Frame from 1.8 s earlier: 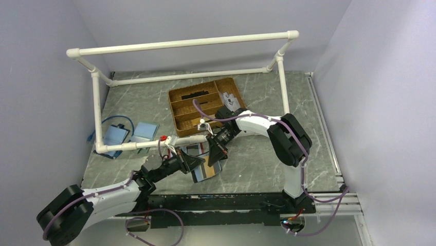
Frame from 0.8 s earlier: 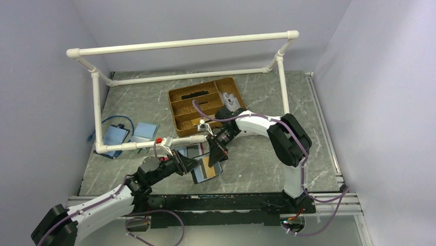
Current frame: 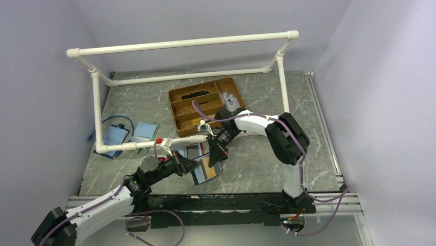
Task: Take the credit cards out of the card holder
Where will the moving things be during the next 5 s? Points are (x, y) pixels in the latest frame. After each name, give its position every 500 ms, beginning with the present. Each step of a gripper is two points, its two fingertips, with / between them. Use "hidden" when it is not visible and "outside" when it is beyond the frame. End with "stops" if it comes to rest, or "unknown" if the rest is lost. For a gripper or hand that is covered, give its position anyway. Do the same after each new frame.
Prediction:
gold credit card: (208, 169) (209, 169) (212, 167) (215, 165) (217, 149) (216, 133) (215, 123) (213, 119) stops
black credit card: hidden hidden (204, 167) (206, 167) (207, 167) (208, 167) (208, 167) (208, 167) (208, 167) (208, 167) (213, 166)
robot's left gripper: (200, 162)/(200, 162) (200, 165)/(200, 165) (197, 167)/(197, 167) (195, 170)/(195, 170) (192, 175)/(192, 175) (192, 175)/(192, 175) (192, 175)/(192, 175) (191, 176)/(191, 176) (191, 176)/(191, 176) (192, 175)/(192, 175) (201, 169)/(201, 169)
robot's right gripper: (209, 166)/(209, 166) (210, 167)/(210, 167) (214, 164)/(214, 164) (217, 164)/(217, 164) (219, 155)/(219, 154) (215, 115)/(215, 115) (217, 112)/(217, 112) (216, 116)/(216, 116) (216, 111)/(216, 108) (217, 115)/(217, 109) (225, 154)/(225, 149)

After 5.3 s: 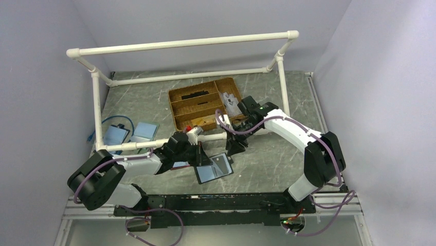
blue open card holder: (213, 169) (214, 171) (214, 173) (214, 173) (214, 173) (214, 173) (213, 174) (212, 175) (209, 175) stops
black credit card: (221, 166) (221, 167) (221, 169) (221, 169) (221, 169) (221, 169) (219, 170) (217, 171) stops
robot's left gripper: (212, 163)/(212, 163) (200, 169)/(202, 169) (191, 165)/(199, 165) (203, 165)/(207, 163) (208, 168)/(212, 166) (211, 169)/(215, 166) (210, 170)/(215, 166) (209, 169)/(209, 169) (206, 169)/(206, 169) stops
robot's right gripper: (228, 155)/(226, 150) (229, 165)/(227, 160) (227, 166)/(226, 162) (227, 168)/(226, 166) (227, 168)/(226, 167) (226, 169)/(225, 167) (224, 170)/(224, 168) stops

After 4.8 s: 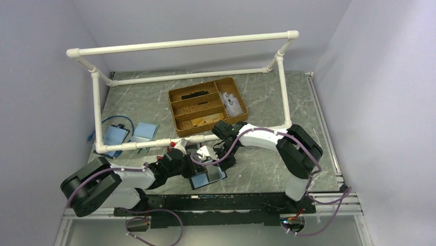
blue open card holder: (208, 175) (208, 175) (208, 175) (205, 172) (200, 169) stops
robot's right gripper: (222, 171)/(222, 170) (223, 172)/(223, 170) (224, 173)/(223, 171) (224, 169)/(223, 167) (219, 165)/(218, 161) (216, 165)/(215, 161) (216, 167)/(215, 162) (215, 167)/(213, 163) (214, 166)/(214, 166) stops

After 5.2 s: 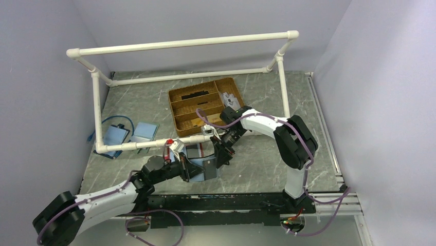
black credit card: (210, 169) (211, 173) (212, 175) (212, 174) (209, 173) (207, 173) (204, 174) (203, 175) (205, 176) (210, 174) (213, 172)
robot's right gripper: (216, 167)/(215, 165) (225, 167)/(220, 159) (225, 170)/(220, 161) (221, 171)/(220, 170) (220, 171)/(219, 170) (222, 170)/(222, 169) (224, 171)/(224, 170) (224, 170)/(224, 168) (227, 165)/(226, 158) (225, 161)/(222, 154) (220, 167)/(218, 165)

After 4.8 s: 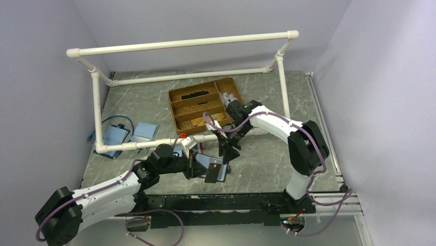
black credit card: (213, 173) (213, 170) (216, 151) (213, 91) (202, 85) (195, 84) (197, 88) (199, 93) stops
robot's left gripper: (209, 171)/(209, 171) (210, 168)/(210, 168) (195, 158)/(205, 164) (178, 153)/(194, 156) (171, 149)/(188, 150) (169, 147)/(186, 149) (170, 148)/(187, 150) (179, 150)/(194, 152) (189, 158)/(203, 158) (196, 166)/(211, 168) (204, 164)/(220, 169)
robot's right gripper: (223, 164)/(219, 157) (219, 166)/(219, 166) (223, 153)/(223, 153) (221, 96)/(221, 96) (208, 88)/(208, 88) (198, 89)/(198, 89) (199, 90)/(201, 90) (207, 94)/(210, 92) (223, 124)/(223, 120) (231, 150)/(230, 144) (231, 153)/(229, 147)

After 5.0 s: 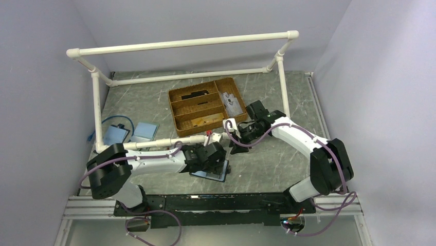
robot's left gripper: (204, 164)/(220, 169) (205, 167)/(221, 172) (208, 168)/(219, 171) (207, 172)/(211, 172) (207, 172)/(207, 172) (207, 172)/(207, 172) (208, 172)/(208, 172) (209, 171)/(209, 171) (208, 171)/(212, 171) (203, 172)/(213, 171) (202, 173)/(212, 173)
robot's right gripper: (231, 153)/(229, 147) (231, 153)/(230, 148) (231, 154)/(230, 148) (230, 157)/(228, 152) (227, 168)/(225, 164) (229, 174)/(227, 171) (226, 173)/(223, 169) (226, 174)/(223, 169) (224, 174)/(221, 169) (218, 172)/(215, 168) (210, 171)/(210, 170)

